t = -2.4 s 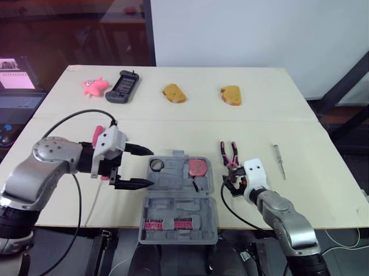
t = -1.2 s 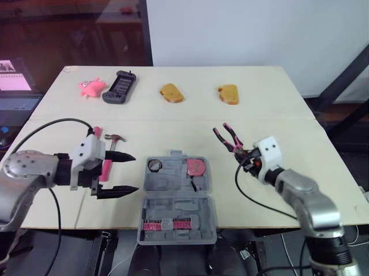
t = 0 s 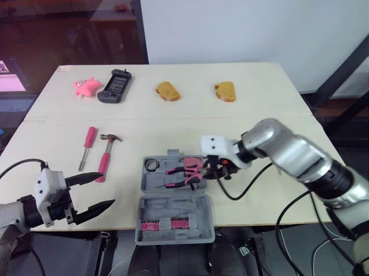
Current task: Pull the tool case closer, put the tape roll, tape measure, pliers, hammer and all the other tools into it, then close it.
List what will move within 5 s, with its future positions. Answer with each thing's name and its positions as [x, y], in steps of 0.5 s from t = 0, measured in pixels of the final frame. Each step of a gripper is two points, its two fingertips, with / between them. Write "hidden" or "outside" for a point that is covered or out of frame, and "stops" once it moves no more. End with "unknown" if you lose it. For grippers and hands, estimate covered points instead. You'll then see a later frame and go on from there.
pink and black pliers: [189, 176] [177, 177] [165, 177] [165, 177] [161, 182] [158, 182] [159, 183] stops
black tape roll: [151, 164] [151, 164] [151, 164] [149, 164] [146, 167] [143, 168] stops
pink tape measure: [193, 166] [193, 166] [193, 166] [191, 166] [187, 166] stops
left gripper: [104, 174]/[115, 200] [105, 176]/[117, 202] [107, 178]/[119, 204] [106, 179]/[117, 205] [103, 179]/[114, 205] [103, 179]/[113, 206] [104, 177]/[115, 204] [106, 175]/[117, 201] [106, 178]/[117, 203] [105, 180]/[116, 205] [110, 189]/[114, 198]
right gripper: [204, 172]/[204, 177] [191, 173]/[191, 177] [179, 174]/[179, 178] [179, 174]/[179, 178] [175, 178]/[175, 182] [171, 178]/[171, 182] [166, 174]/[165, 178] [161, 170]/[160, 173] [161, 175]/[161, 177] [162, 179]/[161, 181] [197, 180]/[196, 183]

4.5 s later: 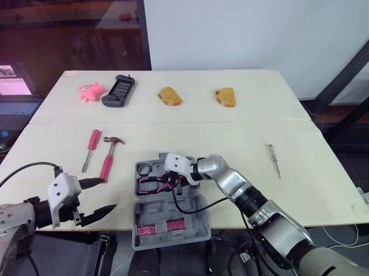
grey tool case: [170, 203] [170, 203] [170, 203] [171, 202] [175, 194] [179, 178] [179, 178] [178, 178] [176, 178] stops
pink and black pliers: [161, 185] [161, 185] [161, 185] [163, 184] [168, 177] [174, 163] [174, 162] [172, 162] stops
black tape roll: [143, 168] [143, 168] [143, 168] [146, 168] [152, 161] [159, 148] [159, 148] [157, 148] stops
pink tape measure: [184, 167] [184, 167] [184, 167] [186, 167] [192, 162] [197, 151] [196, 150] [195, 150] stops
left gripper: [105, 180]/[116, 205] [110, 189]/[114, 198] [121, 193]/[123, 195] [137, 195]/[139, 196] [145, 187]/[147, 189] [151, 170]/[153, 172] [151, 170]/[153, 172] [150, 170]/[151, 172] [148, 171]/[150, 172] [147, 171]/[149, 172] [135, 169]/[138, 171]
right gripper: [162, 179]/[161, 181] [197, 180]/[196, 183] [210, 186]/[209, 188] [204, 190]/[203, 192] [202, 185]/[201, 187] [205, 172]/[204, 174] [205, 171]/[204, 172] [203, 171]/[202, 173] [202, 172]/[201, 173] [201, 172]/[199, 174] [209, 173]/[207, 176]

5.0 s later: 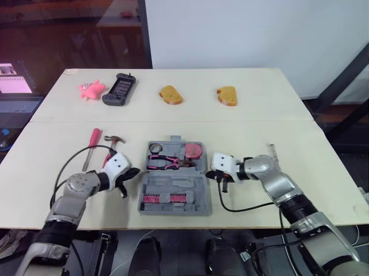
clear tester screwdriver: [276, 159] [276, 159] [276, 159] [276, 159] [276, 159] [276, 159] [276, 159] [276, 159] [266, 161] [253, 165] [248, 181]
left gripper: [138, 169]/[140, 171] [87, 165]/[101, 178] [49, 174]/[69, 185] [63, 147]/[81, 161] [109, 132]/[116, 156] [122, 132]/[127, 159] [122, 136]/[129, 162] [122, 139]/[130, 165] [121, 140]/[130, 166] [121, 140]/[130, 167] [120, 145]/[129, 171]
right gripper: [206, 174]/[205, 175] [246, 163]/[237, 180] [313, 177]/[293, 193] [310, 174]/[288, 189] [297, 156]/[275, 168] [290, 152]/[272, 160] [285, 154]/[271, 159] [279, 155]/[269, 157] [266, 157]/[260, 159] [253, 161]/[249, 164] [247, 177]/[243, 180]

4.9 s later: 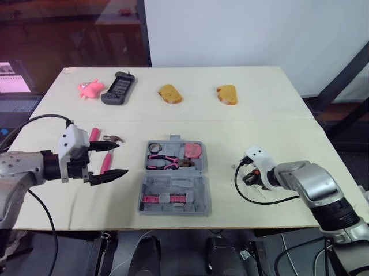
clear tester screwdriver: [248, 181] [248, 182] [246, 180] [238, 167] [198, 166] [181, 172] [168, 178] [166, 177] stops
left gripper: [120, 145]/[129, 171] [121, 144]/[129, 170] [120, 145]/[128, 171] [115, 146]/[124, 171] [97, 167]/[109, 192] [96, 175]/[109, 200] [95, 179]/[110, 204] [95, 178]/[110, 204] [95, 178]/[109, 202] [96, 175]/[110, 200] [95, 172]/[109, 196]
right gripper: [247, 177]/[243, 180] [247, 179]/[240, 183] [246, 177]/[242, 180] [236, 164]/[234, 167] [195, 164]/[194, 167] [178, 170]/[177, 173] [166, 176]/[165, 180] [164, 174]/[163, 178] [161, 172]/[159, 182] [155, 160]/[153, 164] [159, 166]/[157, 169]

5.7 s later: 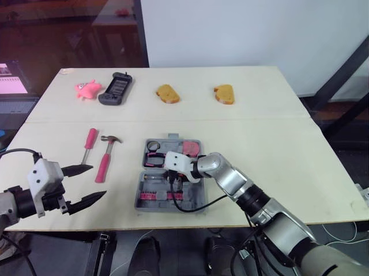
pink-handled hammer: [109, 157] [109, 157] [109, 157] [109, 157] [109, 157] [109, 157] [110, 157] [111, 156] [109, 149] [114, 143] [155, 171]
left gripper: [93, 167]/[107, 191] [69, 171]/[88, 190] [44, 176]/[68, 189] [31, 178]/[58, 185] [62, 165]/[80, 168] [93, 153]/[102, 151] [107, 149]/[113, 147] [108, 152]/[115, 151] [111, 144]/[117, 145] [126, 134]/[130, 137] [173, 171]/[176, 175]
right gripper: [164, 175]/[163, 177] [205, 168]/[197, 175] [245, 160]/[231, 172] [272, 154]/[253, 170] [241, 149]/[227, 170] [210, 144]/[202, 170] [201, 138]/[194, 164] [207, 129]/[198, 153] [212, 125]/[202, 148] [219, 131]/[210, 155] [238, 150]/[233, 177]

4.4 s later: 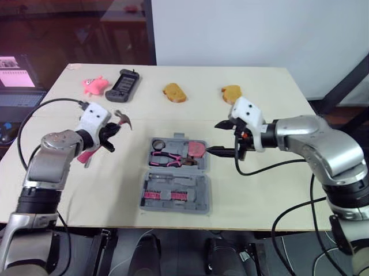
pink-handled hammer: [104, 136] [153, 170] [162, 175] [172, 179] [176, 182] [176, 184] [176, 186] stops
left gripper: [115, 125]/[119, 128] [172, 170]/[175, 174] [179, 175]/[181, 179] [185, 180]/[187, 184] [187, 181]/[189, 184] [185, 179]/[188, 182] [186, 179]/[188, 182] [182, 182]/[183, 184] [180, 183]/[181, 185] [180, 183]/[182, 185] [152, 170]/[158, 179]
right gripper: [214, 126]/[205, 150] [237, 150]/[232, 177] [241, 150]/[234, 176] [245, 150]/[236, 176] [247, 150]/[237, 175] [249, 150]/[239, 175] [249, 150]/[238, 175] [247, 150]/[237, 176] [246, 149]/[236, 175] [245, 148]/[235, 174] [241, 147]/[232, 172]

